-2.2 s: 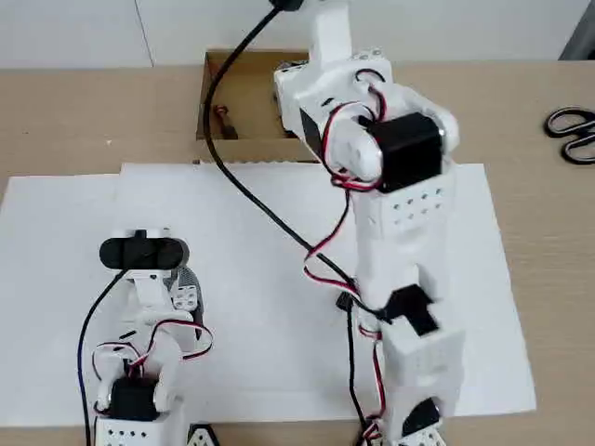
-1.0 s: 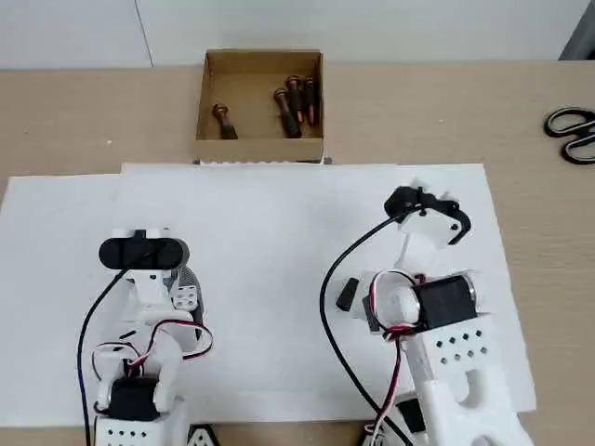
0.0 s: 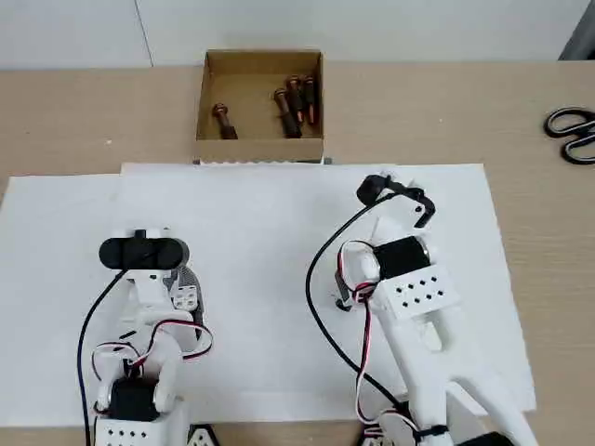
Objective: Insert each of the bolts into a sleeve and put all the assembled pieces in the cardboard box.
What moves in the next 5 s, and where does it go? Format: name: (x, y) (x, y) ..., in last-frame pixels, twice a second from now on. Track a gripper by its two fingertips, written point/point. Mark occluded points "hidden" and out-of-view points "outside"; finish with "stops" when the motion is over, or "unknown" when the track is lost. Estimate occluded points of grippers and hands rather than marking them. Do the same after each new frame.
black sleeve: (350, 294) (350, 294) (350, 294) (352, 295) (358, 279) (384, 272) (416, 269) (416, 281) (415, 275) (415, 270) (415, 270)
copper-colored bolt: hidden hidden hidden hidden (148, 256) (148, 256) (148, 256) (148, 256) (148, 256) (148, 256) (153, 236)
left gripper: (171, 253)/(179, 255) (171, 253)/(179, 255) (171, 253)/(179, 255) (171, 253)/(179, 255) (164, 251)/(174, 253) (145, 255)/(155, 259) (123, 261)/(133, 267) (113, 257)/(141, 276) (121, 258)/(145, 275) (129, 258)/(149, 274) (141, 245)/(153, 252)
right gripper: (340, 285)/(370, 304) (339, 286)/(369, 303) (339, 287)/(368, 302) (343, 290)/(364, 300) (349, 274)/(368, 284) (376, 267)/(394, 277) (407, 263)/(425, 274) (407, 274)/(425, 285) (407, 269)/(424, 281) stops

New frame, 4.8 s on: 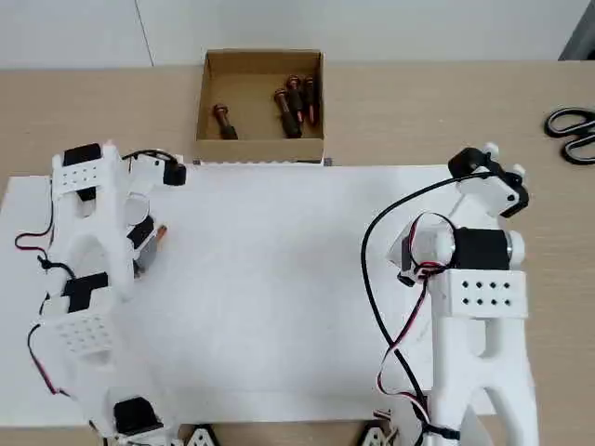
copper-colored bolt: (148, 252) (161, 212) (156, 218) (162, 225) (171, 239) (172, 242) (172, 243) (172, 243) (172, 243) (172, 243) (172, 231)
left gripper: (134, 262)/(144, 270) (152, 220)/(165, 225) (167, 225)/(168, 212) (168, 225)/(171, 199) (168, 226)/(186, 187) (168, 223)/(211, 191) (160, 222)/(216, 221) (159, 224)/(208, 244) (167, 226)/(198, 249) (174, 229)/(188, 254) (181, 224)/(184, 235)

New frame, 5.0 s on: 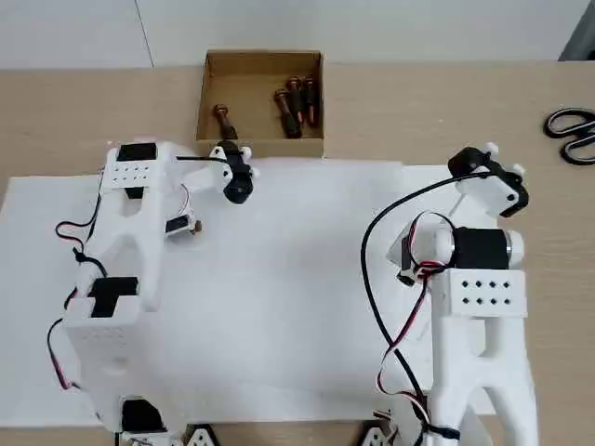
black sleeve: (415, 269) (398, 275) (396, 263) hidden hidden hidden (314, 289) (308, 290) (306, 285) (302, 283) (299, 283)
copper-colored bolt: (172, 231) hidden (229, 173) (234, 171) (249, 198) (264, 216) (267, 230) (269, 243) (281, 256) (291, 275) (293, 280)
white paper sheet: (257, 269) (208, 287) stops
left gripper: (181, 224)/(184, 235) (189, 200)/(194, 212) (232, 161)/(243, 170) (228, 152)/(241, 155) (236, 177)/(250, 173) (250, 201)/(267, 195) (252, 217)/(272, 211) (255, 229)/(276, 225) (268, 241)/(288, 238) (278, 261)/(300, 261) (278, 267)/(305, 277)
right gripper: (406, 264)/(424, 275) (389, 270)/(408, 280) (384, 264)/(407, 266) (370, 276)/(393, 272) (350, 282)/(370, 274) (334, 288)/(353, 279) (311, 290)/(331, 280) (293, 289)/(314, 278) (291, 283)/(312, 270) (290, 282)/(308, 267) (287, 282)/(306, 266)

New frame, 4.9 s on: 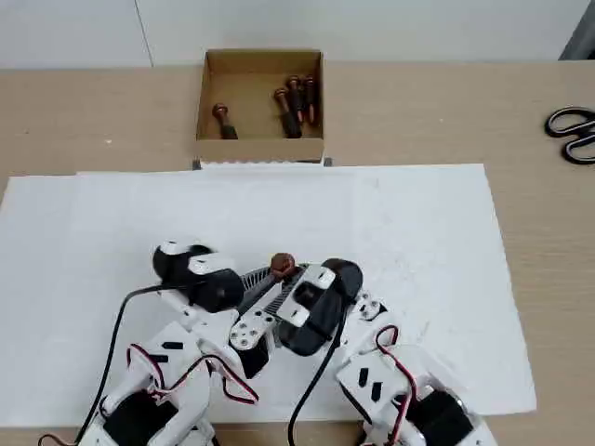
black sleeve: (299, 283) (297, 283) (301, 284) (317, 269) (333, 254) (346, 242) hidden hidden hidden hidden hidden
copper-colored bolt: (293, 280) (295, 281) (299, 282) (316, 268) (333, 253) (346, 241) hidden hidden hidden hidden hidden
left gripper: (278, 267)/(303, 270) (278, 269)/(311, 302) (255, 275)/(296, 301) (229, 266)/(259, 284) (204, 258)/(223, 267) (184, 251)/(194, 253) stops
right gripper: (287, 282)/(306, 267) (284, 282)/(304, 266) (285, 281)/(303, 262) (302, 264)/(322, 249) (318, 247)/(340, 235) (326, 223)/(350, 215) (300, 172)/(321, 164) (274, 122)/(293, 114) (258, 88)/(278, 80) (256, 81)/(281, 70) (255, 73)/(285, 60)

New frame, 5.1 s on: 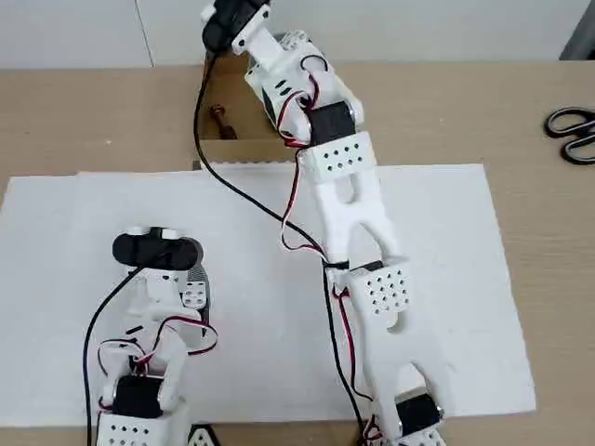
right gripper: (255, 72)/(285, 58) (322, 51)/(350, 41) (382, 53)/(408, 46) (432, 89)/(456, 85) (428, 173)/(447, 171) (408, 238)/(422, 236) (395, 264)/(407, 263) (390, 273)/(402, 271) stops

